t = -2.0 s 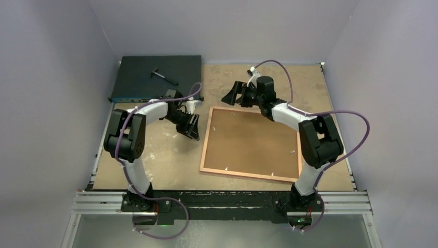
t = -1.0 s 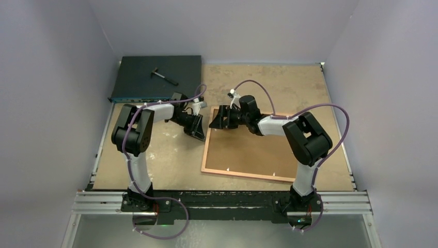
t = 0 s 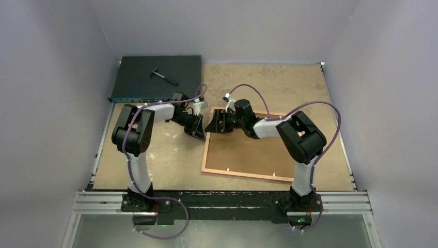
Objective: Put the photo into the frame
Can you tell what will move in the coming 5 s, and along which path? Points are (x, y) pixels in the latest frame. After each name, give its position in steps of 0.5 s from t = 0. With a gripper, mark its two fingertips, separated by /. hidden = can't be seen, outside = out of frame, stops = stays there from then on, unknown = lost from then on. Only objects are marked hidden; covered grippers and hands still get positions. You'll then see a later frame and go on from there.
pink wooden picture frame: (254, 143) (254, 143) (254, 143) (254, 143) (254, 143) (254, 143) (253, 140) (253, 135) stops
robot's left gripper: (205, 139)/(206, 139) (205, 139)/(206, 139) (205, 139)/(206, 139) (205, 140)/(205, 140) (200, 134)/(201, 134) (198, 148)/(198, 150) (201, 150)/(202, 152) (215, 163)/(215, 165) (220, 154)/(222, 160) (203, 123)/(205, 126) (204, 124)/(206, 126)
robot's right gripper: (205, 130)/(214, 130) (204, 129)/(212, 129) (203, 129)/(211, 129) (202, 128)/(211, 128) (220, 105)/(233, 108) (289, 109)/(301, 122) (289, 111)/(301, 123) (267, 88)/(280, 97) (243, 87)/(257, 94) (244, 90)/(258, 96) (231, 107)/(244, 113)

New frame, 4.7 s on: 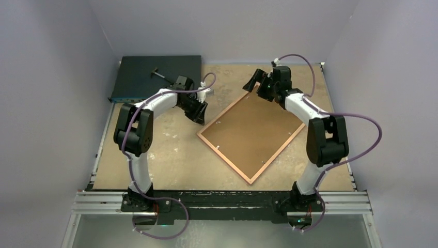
robot's left gripper: (202, 122)/(204, 124) (205, 128)/(206, 128) (200, 143)/(201, 143) (201, 145)/(201, 145) (203, 141)/(204, 142) (203, 141)/(204, 142) (203, 141)/(204, 142) (202, 141)/(203, 141) (196, 133)/(197, 133) (201, 145)/(202, 147) (219, 149)/(220, 150)
robot's right gripper: (243, 88)/(257, 95) (221, 117)/(233, 122) (212, 132)/(223, 137) (207, 135)/(216, 141) (206, 132)/(215, 137) (204, 131)/(213, 136) (203, 130)/(212, 135) (216, 118)/(227, 125) (284, 107)/(295, 121) (280, 115)/(292, 129) (275, 96)/(286, 108)

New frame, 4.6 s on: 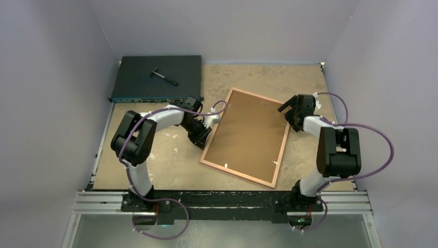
robot's left gripper: (204, 147)/(204, 148) (223, 154)/(223, 155) (203, 126)/(204, 127) (216, 128)/(218, 129) (216, 130)/(217, 131) (216, 131)/(217, 131) (216, 130)/(217, 131) (216, 130)/(217, 131) (216, 130)/(217, 131) (216, 130)/(217, 131) (209, 134)/(210, 135)
robot's right gripper: (279, 110)/(290, 123) (274, 95)/(285, 108) (271, 92)/(284, 103) (232, 106)/(243, 110) (217, 111)/(226, 114) (216, 113)/(223, 115) (215, 116)/(221, 117) (215, 116)/(221, 117) (213, 117)/(218, 119) (213, 118)/(217, 119) (227, 102)/(240, 108)

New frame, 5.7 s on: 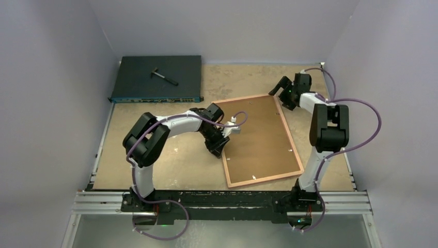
pink wooden picture frame: (255, 138) (256, 134) (257, 129) (257, 129) (257, 129) (257, 130) (259, 135) stops
robot's left gripper: (219, 155)/(220, 157) (246, 161)/(247, 163) (251, 164)/(252, 167) (222, 140)/(225, 144) (203, 127)/(205, 129) (207, 133)/(208, 134) (209, 150)/(211, 152) (210, 136)/(211, 137) stops
robot's right gripper: (269, 94)/(281, 104) (249, 83)/(261, 91) (222, 98)/(235, 102) (220, 102)/(232, 106) (223, 98)/(236, 102) (219, 121)/(232, 126) (218, 132)/(230, 136) (217, 130)/(226, 133) (214, 125)/(222, 129) (215, 123)/(222, 126) (214, 121)/(222, 124)

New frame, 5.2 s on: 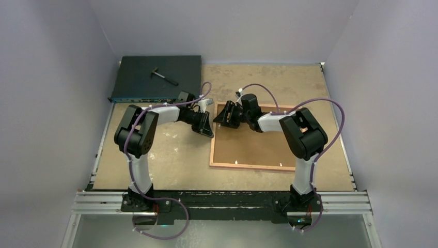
pink wooden picture frame: (259, 136) (259, 136) (259, 136) (259, 136) (259, 136) (259, 136) (259, 136) (259, 136) (259, 136) (260, 141) (246, 140)
robot's left gripper: (213, 136)/(213, 136) (213, 136)/(213, 136) (213, 136)/(213, 136) (213, 136)/(213, 136) (213, 135)/(213, 136) (213, 135)/(213, 136) (212, 135)/(213, 135) (191, 116)/(193, 116) (164, 110)/(167, 110) (156, 102)/(159, 104) (161, 126)/(164, 133)
robot's right gripper: (214, 121)/(221, 124) (212, 120)/(218, 123) (211, 121)/(218, 124) (212, 121)/(219, 123) (211, 123)/(217, 125) (211, 124)/(216, 125) (209, 123)/(216, 125) (217, 133)/(231, 128) (220, 169)/(230, 159) (220, 164)/(220, 164) (200, 154)/(200, 153)

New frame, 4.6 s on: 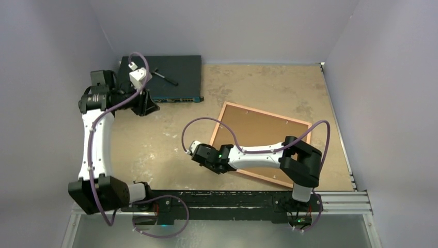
pink wooden picture frame: (261, 143) (244, 139) (235, 137) (232, 137) (230, 138) (229, 139) (229, 140) (229, 140) (229, 139) (247, 125) (266, 110)
robot's left gripper: (157, 104)/(160, 107) (162, 130)/(164, 139) (167, 136)/(167, 146) (172, 133)/(171, 143) (174, 128)/(174, 137) (177, 132)/(177, 136) (176, 136)/(175, 140) (176, 134)/(175, 138) (175, 120)/(173, 132) (164, 98)/(173, 120) (159, 98)/(174, 111)
robot's right gripper: (218, 164)/(218, 164) (197, 146)/(197, 145) (186, 137)/(186, 136) (181, 135)/(181, 135) (181, 137)/(181, 136) (180, 139)/(181, 138) (201, 143)/(211, 123) (207, 164)/(213, 143) (209, 146)/(211, 142) (213, 113)/(216, 110) (264, 73)/(268, 72)

